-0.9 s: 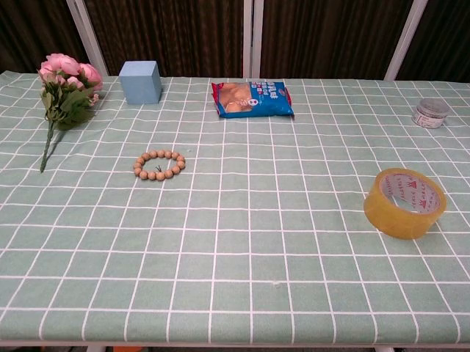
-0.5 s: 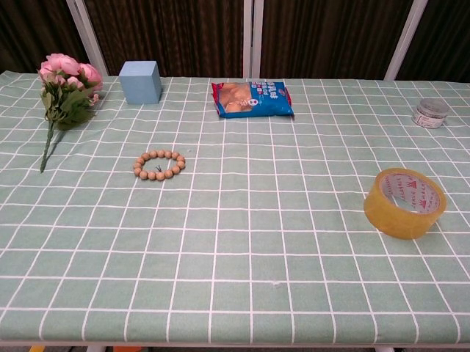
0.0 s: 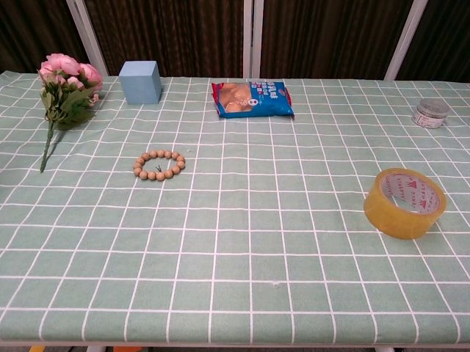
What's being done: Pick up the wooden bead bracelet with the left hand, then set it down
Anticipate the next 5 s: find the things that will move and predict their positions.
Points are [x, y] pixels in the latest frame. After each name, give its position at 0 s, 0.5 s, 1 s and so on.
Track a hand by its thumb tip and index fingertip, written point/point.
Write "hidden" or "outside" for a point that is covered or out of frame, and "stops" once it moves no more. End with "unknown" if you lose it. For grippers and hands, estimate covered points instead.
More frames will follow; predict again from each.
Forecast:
wooden bead bracelet: [159, 165] [159, 165] [159, 165] [159, 165] [159, 165] [158, 165] [156, 149] [150, 124] [142, 113] [136, 102] [124, 105]
left robot hand: outside [77, 164]/[107, 122] [116, 176]/[137, 143] [140, 183]/[151, 159] [142, 181]/[144, 165] [149, 177]/[145, 165] [153, 151]/[148, 139] [140, 103]/[144, 103] [121, 72]/[136, 98] [116, 61]/[128, 89] [117, 70]/[116, 92]

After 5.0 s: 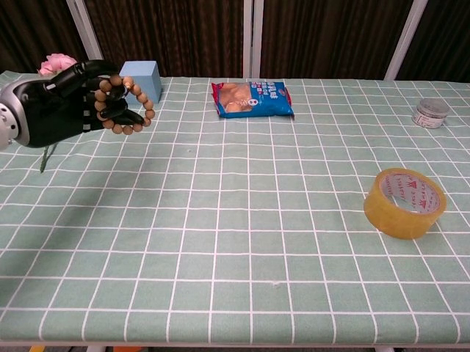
wooden bead bracelet: [124, 105] [121, 109] [123, 106] [127, 106] [129, 107] [127, 106] [134, 102] [134, 100] [142, 128] [155, 172] [155, 172]
left robot hand: [117, 70]/[116, 92] [115, 74]/[112, 96] [107, 87]/[120, 95] [105, 72]/[122, 94] [114, 73]/[125, 95] [115, 81]/[123, 95] [116, 85]/[131, 92] [109, 73]/[136, 89] [103, 77]/[128, 93] [102, 94]/[112, 100] outside

